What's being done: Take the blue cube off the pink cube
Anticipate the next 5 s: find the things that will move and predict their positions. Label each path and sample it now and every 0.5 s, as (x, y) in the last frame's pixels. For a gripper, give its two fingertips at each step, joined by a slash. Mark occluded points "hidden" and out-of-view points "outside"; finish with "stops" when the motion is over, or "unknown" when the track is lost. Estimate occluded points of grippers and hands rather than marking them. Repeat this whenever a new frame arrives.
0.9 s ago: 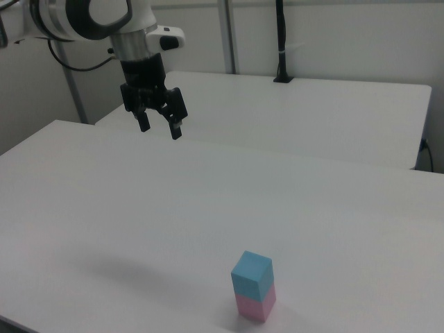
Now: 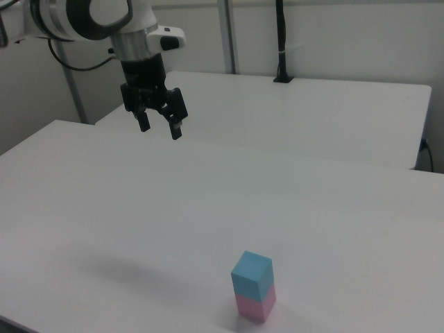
blue cube: (253, 276) (253, 276) (253, 276) (253, 276) (253, 276) (253, 276) (231, 260) (193, 232) (156, 203) (153, 207) (161, 220)
gripper: (177, 138)/(148, 131) (191, 142)/(155, 138) (219, 185)/(180, 179) (257, 227)/(217, 218) (264, 252)/(226, 242) (273, 268)/(234, 259) (263, 279)/(239, 274) (204, 214)/(182, 210) (154, 201)/(136, 198) (170, 221)/(153, 217) (174, 225)/(154, 220)

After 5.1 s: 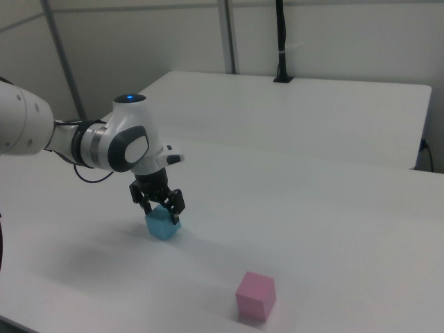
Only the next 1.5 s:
gripper: (176, 223)/(152, 217) (175, 196)/(149, 188) (169, 152)/(144, 141) (180, 144)/(151, 135)

